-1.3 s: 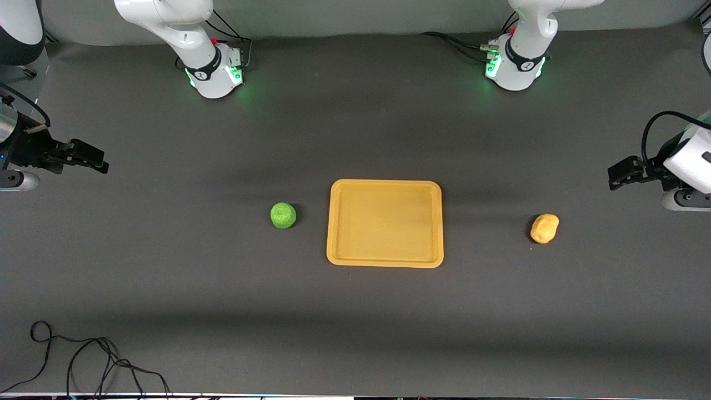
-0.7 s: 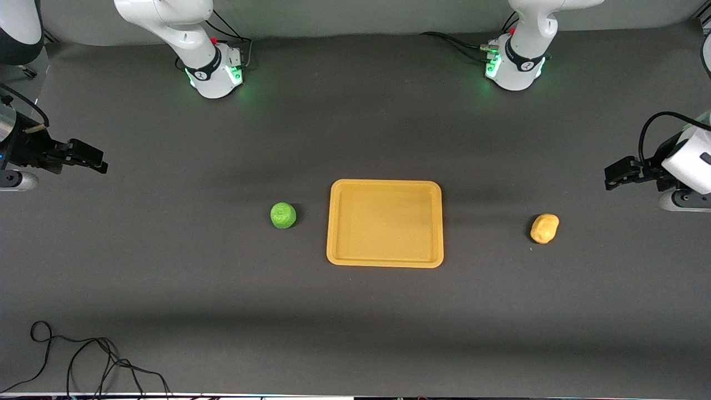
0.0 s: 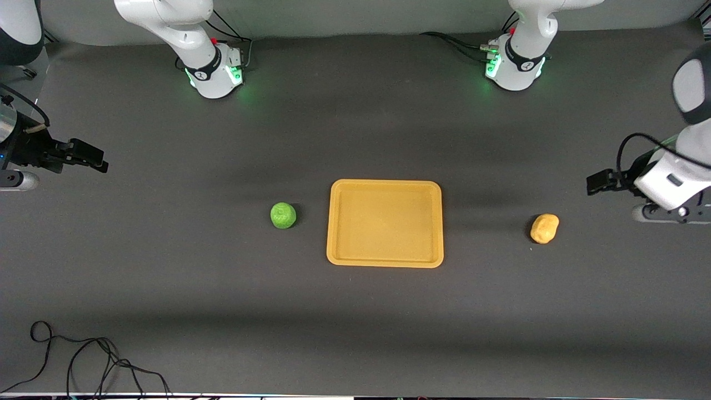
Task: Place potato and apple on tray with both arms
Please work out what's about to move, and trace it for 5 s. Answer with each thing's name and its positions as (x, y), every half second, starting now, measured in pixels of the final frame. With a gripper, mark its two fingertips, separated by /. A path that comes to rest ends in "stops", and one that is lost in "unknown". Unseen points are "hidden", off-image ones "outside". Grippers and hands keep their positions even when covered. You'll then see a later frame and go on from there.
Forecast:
green apple: (283, 216) (283, 216) (283, 216) (283, 216) (283, 216) (283, 216) (283, 216) (282, 216) (276, 213) (258, 193) hidden
yellow potato: (544, 228) (544, 228) (539, 227) (502, 221) (469, 216) hidden hidden (427, 222) stops
robot's left gripper: (590, 192)/(632, 192) (541, 230)/(572, 232) (527, 228)/(552, 231) (536, 228)/(554, 229) (448, 225)/(468, 223) (421, 224)/(439, 222) (415, 223)/(439, 221) (446, 225)/(481, 220) (570, 201)/(616, 200) (601, 186)/(647, 185) (600, 195)/(646, 198)
robot's right gripper: (64, 169)/(106, 169) (67, 169)/(108, 169) (137, 161)/(177, 159) (210, 147)/(250, 145) (230, 175)/(265, 174) (256, 205)/(287, 204) (265, 218)/(294, 217) (266, 217)/(293, 216) (264, 216)/(285, 216) (252, 188)/(280, 188) (349, 169)/(376, 173)

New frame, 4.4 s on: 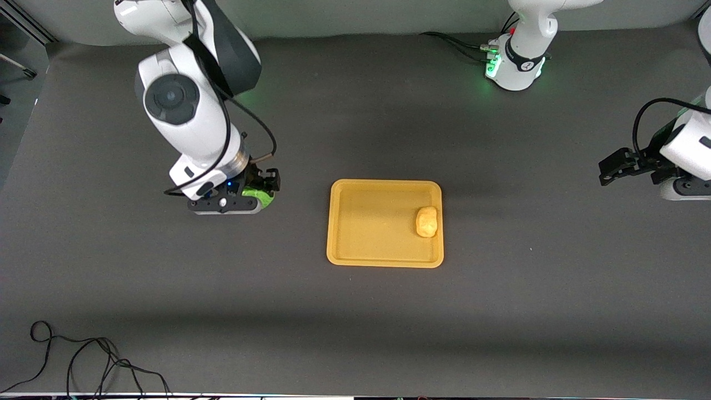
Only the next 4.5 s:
green apple: (258, 193) hidden hidden (380, 228) stops
robot's left gripper: (603, 182)/(651, 181) (596, 194)/(641, 196) (608, 196)/(655, 201) stops
robot's right gripper: (244, 193)/(272, 192) (335, 169)/(362, 172) (375, 192)/(398, 196) (369, 225)/(389, 230) (366, 224)/(395, 230) (343, 180)/(380, 188) (237, 174)/(280, 177) (119, 181)/(162, 182) (64, 189)/(105, 190) (60, 178)/(101, 179)

